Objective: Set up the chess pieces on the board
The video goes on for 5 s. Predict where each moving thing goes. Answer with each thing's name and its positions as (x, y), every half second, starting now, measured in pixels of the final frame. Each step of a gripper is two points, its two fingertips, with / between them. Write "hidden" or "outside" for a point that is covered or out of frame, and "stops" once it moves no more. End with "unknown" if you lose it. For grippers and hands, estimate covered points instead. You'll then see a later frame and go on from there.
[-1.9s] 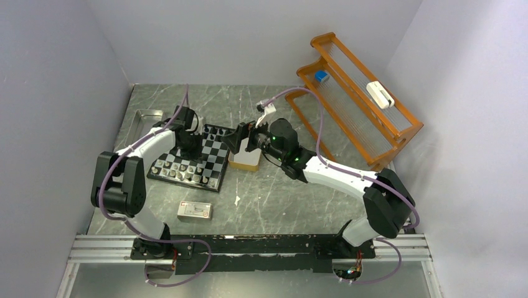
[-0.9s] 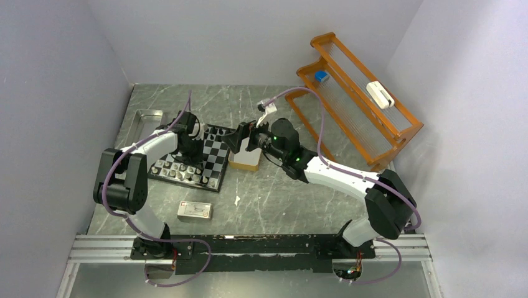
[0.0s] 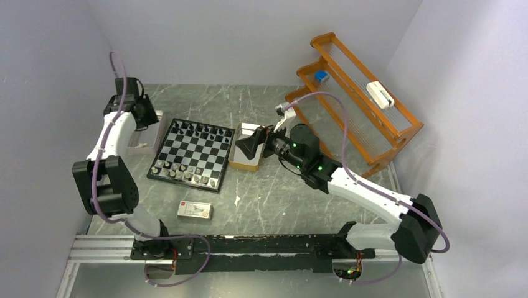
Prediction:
robot's left gripper: (148, 124)/(156, 121) (144, 120)/(152, 117) (152, 113)/(159, 111) (142, 115)/(146, 112) (143, 116)/(148, 112) (137, 136)/(142, 131) (143, 144)/(149, 140) (141, 143)/(148, 138) (142, 147)/(147, 142) (143, 151)/(148, 146) (143, 151)/(147, 147)
robot's right gripper: (236, 141)/(255, 134) (260, 140)/(281, 131) (282, 139)/(307, 134) (281, 143)/(306, 140) (271, 146)/(296, 140) (270, 159)/(292, 148) (270, 167)/(290, 155) (268, 167)/(287, 155) stops

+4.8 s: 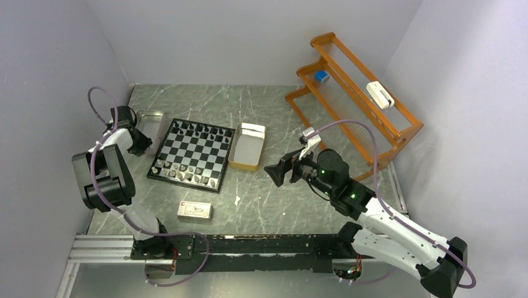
metal tin tray: (146, 133) (149, 130) (150, 128) (150, 128) (150, 123) (148, 112) (147, 100) (151, 99) (159, 106) (169, 111) (182, 113)
white chess pawn: hidden hidden (144, 142) (144, 141) (143, 136) (141, 124) (139, 112) hidden hidden hidden (182, 136)
robot's left gripper: (144, 152)/(148, 148) (141, 149)/(143, 147) (136, 144)/(136, 144) (137, 144)/(139, 141) (140, 146)/(141, 144) (137, 141)/(137, 141) (129, 125)/(129, 125) (128, 105)/(128, 105) (136, 105)/(136, 105) (149, 101)/(149, 101) (160, 96)/(160, 96)
robot's right gripper: (265, 166)/(285, 155) (263, 167)/(283, 155) (265, 164)/(284, 153) (267, 161)/(287, 150) (268, 160)/(288, 149) (266, 161)/(286, 150) (269, 159)/(290, 147) (271, 160)/(291, 148) (272, 164)/(293, 152) (266, 158)/(287, 148) (258, 152)/(277, 143)

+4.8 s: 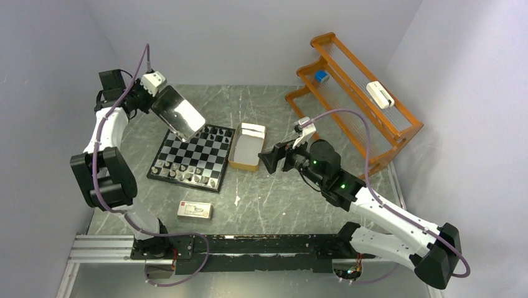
metal tin tray: (178, 113) (190, 114) (201, 116) (206, 117) (207, 118) (207, 119) (207, 120) stops
robot's left gripper: (158, 98)/(158, 98) (172, 94)/(172, 94) (187, 99)/(187, 99) (191, 103)/(191, 103) (192, 104)/(192, 104) (192, 104)/(192, 104) (193, 106)/(193, 106) (193, 108)/(193, 108) stops
robot's right gripper: (259, 153)/(279, 144) (249, 142)/(263, 135) (211, 131)/(218, 126) (205, 139)/(209, 134) (209, 139)/(213, 134) (213, 141)/(217, 137) (216, 148)/(220, 144) (213, 145)/(217, 141) (212, 143)/(215, 140) (213, 146)/(217, 143) (215, 143)/(216, 142)

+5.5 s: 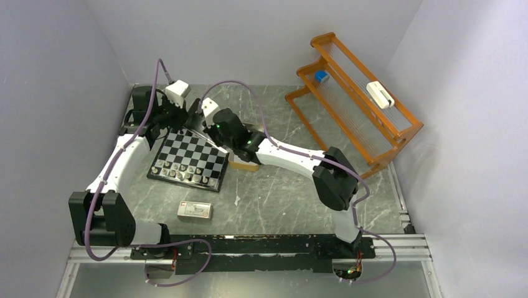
metal tin tray: (207, 126) (202, 126) (185, 119) (170, 122) (156, 125) (153, 131) (152, 136) (149, 138) (148, 140) stops
robot's left gripper: (189, 115)/(189, 115) (182, 121)/(182, 121) (158, 122)/(158, 122) (142, 130)/(142, 130) (133, 142)/(133, 142) (135, 153)/(135, 153) (137, 156)/(137, 156) (137, 160)/(137, 160) stops
robot's right gripper: (210, 131)/(211, 130) (212, 124)/(213, 123) (209, 131)/(210, 130) (204, 152)/(205, 151) (203, 163)/(203, 162) (203, 166)/(204, 165) (203, 169)/(204, 167) stops

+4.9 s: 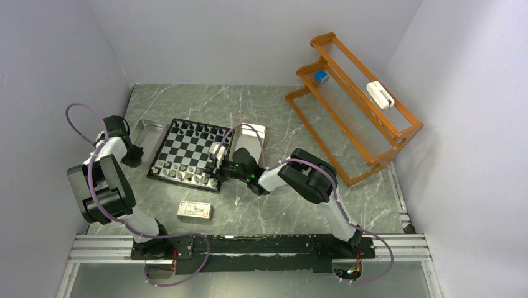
robot's left gripper: (139, 164)/(140, 162) (139, 164)/(140, 162) (135, 159)/(136, 156) (127, 153)/(130, 150) (125, 151)/(128, 148) (125, 152)/(127, 148) (132, 134)/(136, 132) (146, 124)/(151, 123) (154, 130)/(160, 130) (158, 135)/(160, 134) (148, 124)/(149, 124)
robot's right gripper: (203, 171)/(204, 169) (203, 171)/(204, 168) (202, 169)/(204, 164) (196, 159)/(198, 155) (200, 166)/(202, 164) (202, 167)/(204, 165) (201, 165)/(204, 160) (203, 153)/(211, 140) (207, 157)/(215, 144) (206, 155)/(214, 141) (206, 153)/(214, 140)

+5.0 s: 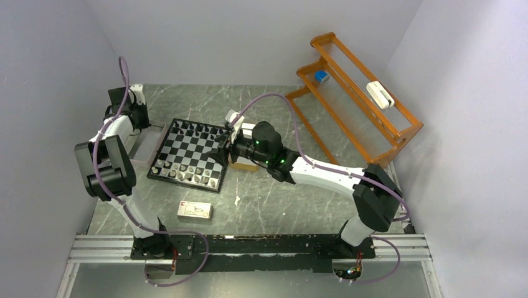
robot's left gripper: (148, 123)/(148, 123) (152, 127)/(158, 127) (157, 125)/(162, 125) (161, 129)/(165, 128) (162, 127)/(167, 126) (164, 126)/(169, 125) (165, 123)/(168, 122) (159, 115)/(163, 112) (163, 121)/(164, 119) (170, 124)/(171, 122) (171, 123)/(171, 122)
robot's right gripper: (206, 153)/(214, 140) (214, 152)/(224, 139) (219, 133)/(241, 123) (227, 137)/(251, 128) (229, 139)/(252, 129) stops

